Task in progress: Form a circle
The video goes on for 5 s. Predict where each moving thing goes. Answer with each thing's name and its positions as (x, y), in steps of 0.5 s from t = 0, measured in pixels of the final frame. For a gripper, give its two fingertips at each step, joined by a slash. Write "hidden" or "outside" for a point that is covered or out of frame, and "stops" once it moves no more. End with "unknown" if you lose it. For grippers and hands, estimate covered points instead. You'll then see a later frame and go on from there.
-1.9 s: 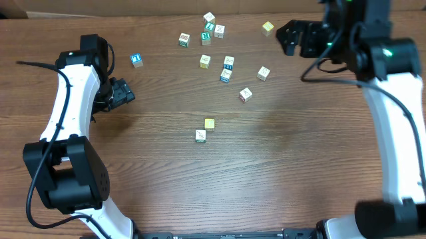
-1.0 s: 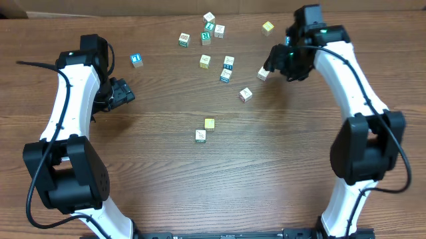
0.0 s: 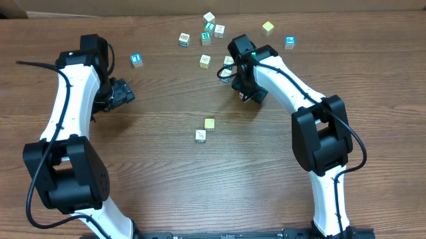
white cube with red side: (246, 95) (246, 96) (245, 97) (247, 99) (246, 100) (246, 99) (246, 99) (249, 105) (245, 120) (231, 143) (231, 142)
robot's right gripper: (244, 88)/(258, 96) (245, 93)/(256, 99) (245, 96)/(253, 99) (247, 99)/(256, 100) (236, 96)/(257, 97) (240, 96)/(255, 97) (242, 96)/(254, 97) (248, 101)/(254, 102) (244, 115)/(249, 116) (228, 140)/(234, 141) (230, 138)/(236, 138)

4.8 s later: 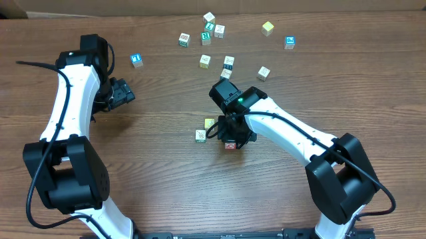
robot's right gripper: (229, 139)/(235, 139) (232, 139)/(238, 139) (229, 136)/(235, 136) (225, 134)/(230, 134) (224, 135)/(229, 135) (223, 136)/(230, 136) (222, 136)/(232, 136) (219, 136)/(234, 136) (218, 136)/(236, 136) (219, 136)/(246, 136) (230, 128)/(251, 130)

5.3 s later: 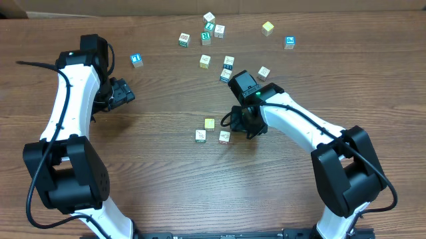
robot's right gripper: (236, 128)/(248, 129) (246, 129)/(246, 129) (248, 133)/(248, 133) (249, 136)/(249, 136) (243, 137)/(243, 137) (244, 139)/(244, 139) (234, 137)/(234, 137) stops

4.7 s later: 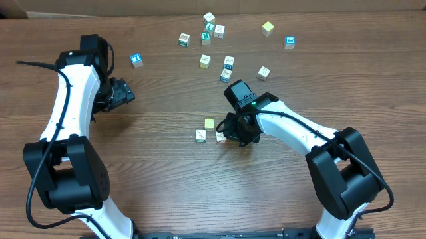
robot's right gripper: (233, 137)/(234, 137) (232, 136)/(233, 136) (234, 139)/(235, 139) (234, 140)/(235, 140) (231, 137)/(233, 138) (230, 136)/(231, 136) (235, 143)/(236, 144) (229, 142)/(230, 142) (229, 139)/(230, 139) (227, 135)/(228, 136) (231, 146)/(232, 147)

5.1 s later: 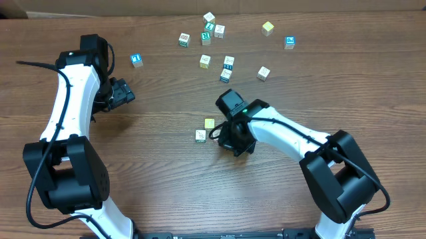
robot's right gripper: (229, 148)/(230, 149) (223, 150)/(224, 150) (219, 151)/(221, 151) (217, 148)/(219, 149) (216, 146)/(218, 147) (216, 146)/(217, 146) (217, 146)/(219, 146) (221, 148)/(225, 149) (225, 147)/(235, 148) (233, 140)/(248, 143) (250, 59)/(279, 73)

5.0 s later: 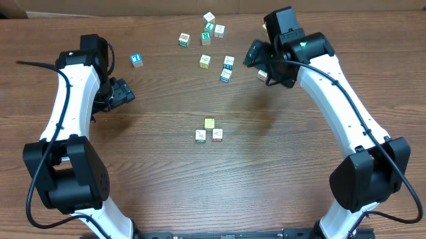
white cube with tan side: (264, 74) (264, 74) hidden hidden hidden hidden (278, 83) (270, 111) (256, 136) (242, 155) (230, 159)
robot's right gripper: (250, 59)/(279, 73) (255, 46)/(283, 60) (261, 63)/(284, 74) (263, 67)/(280, 76) (269, 75)/(278, 79) (272, 76)/(278, 78) (278, 77)/(284, 79) (272, 106)/(278, 108) (257, 133)/(263, 134) (236, 156)/(242, 156) (215, 166)/(222, 165)

